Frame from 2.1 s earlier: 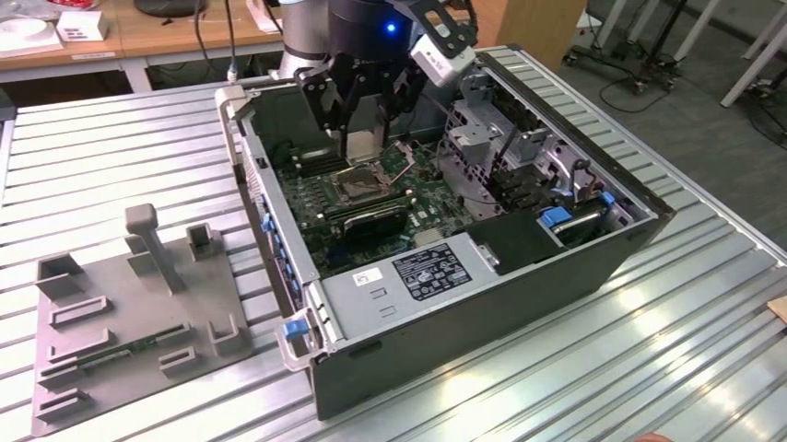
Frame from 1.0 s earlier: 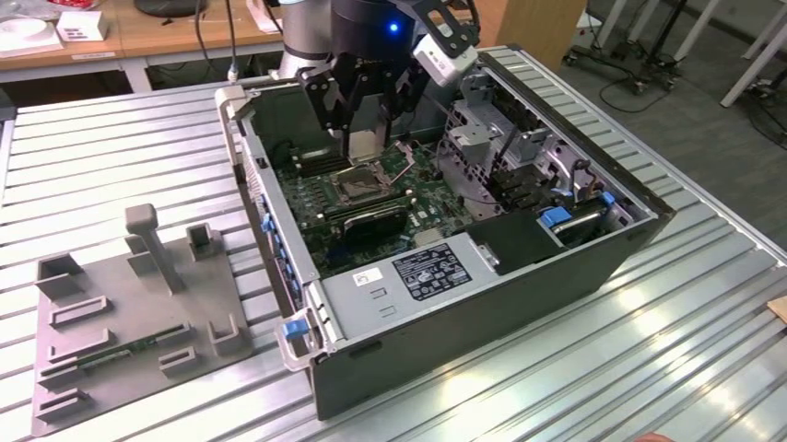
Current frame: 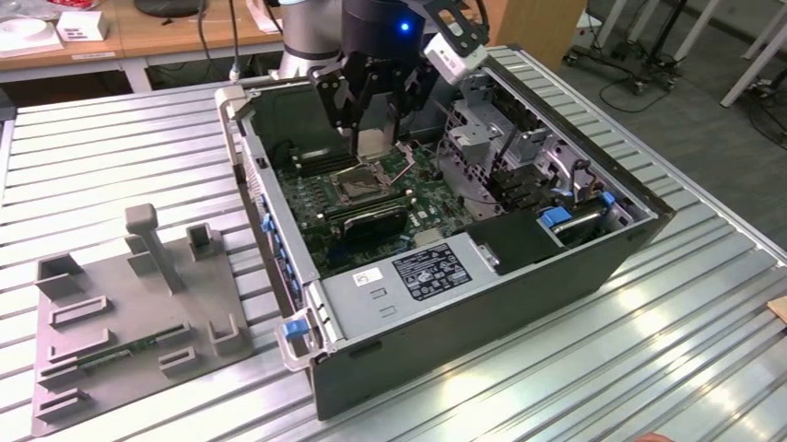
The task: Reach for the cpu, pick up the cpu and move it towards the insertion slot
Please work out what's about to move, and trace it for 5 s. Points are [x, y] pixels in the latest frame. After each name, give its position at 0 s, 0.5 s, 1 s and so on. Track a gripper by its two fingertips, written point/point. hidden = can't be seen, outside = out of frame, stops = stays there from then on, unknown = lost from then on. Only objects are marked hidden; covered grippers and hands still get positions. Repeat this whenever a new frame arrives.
silver square CPU: [371, 144] [374, 143] [375, 142] [374, 141] [373, 140] [371, 138] [370, 136] [368, 134] [366, 132] stops
black two-finger gripper: [354, 153]/[393, 144] [356, 153]/[396, 144] [358, 153]/[397, 143] [357, 152]/[396, 142] [356, 150]/[395, 140] [354, 148]/[393, 138] [352, 146]/[392, 136] [351, 144]/[390, 134] [349, 142]/[388, 132] stops

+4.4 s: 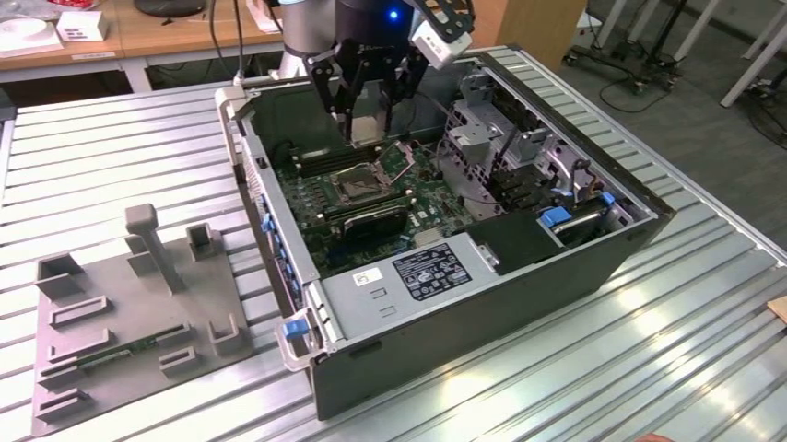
silver square CPU: [364, 130] [363, 129] [363, 128] [362, 127] [361, 126] [358, 122] [355, 118] [353, 115] stops
black two-finger gripper: [347, 140]/[386, 130] [346, 139]/[385, 129] [345, 138]/[384, 128] [345, 137]/[383, 127] [344, 136]/[382, 126] [341, 132]/[379, 123] [338, 128]/[376, 120] [336, 124]/[374, 116] stops

